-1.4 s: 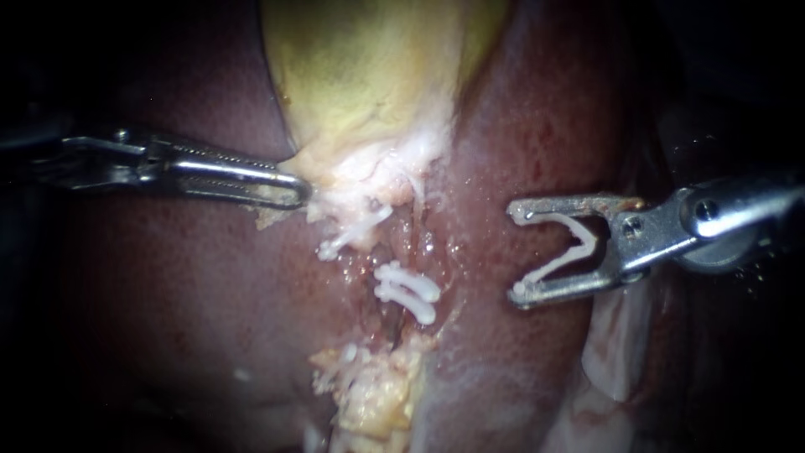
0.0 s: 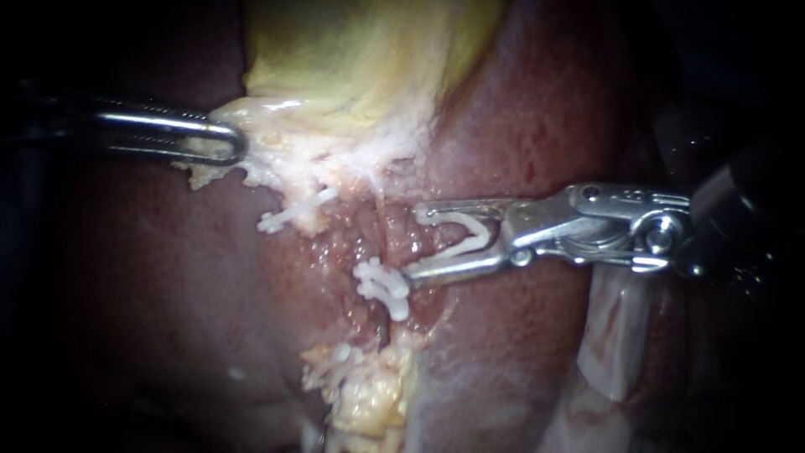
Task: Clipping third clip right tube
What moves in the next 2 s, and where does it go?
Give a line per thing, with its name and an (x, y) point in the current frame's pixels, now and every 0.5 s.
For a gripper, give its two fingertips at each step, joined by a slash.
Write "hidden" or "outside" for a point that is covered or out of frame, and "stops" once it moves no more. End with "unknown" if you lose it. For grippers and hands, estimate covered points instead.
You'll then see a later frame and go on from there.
white surgical clip: (452, 242) (411, 232) (380, 228) (382, 236) (372, 234)
right gripper: (415, 211)/(405, 276) (373, 202)/(362, 260) (338, 199)/(330, 254) (330, 210)/(331, 263) (318, 222)/(319, 246)

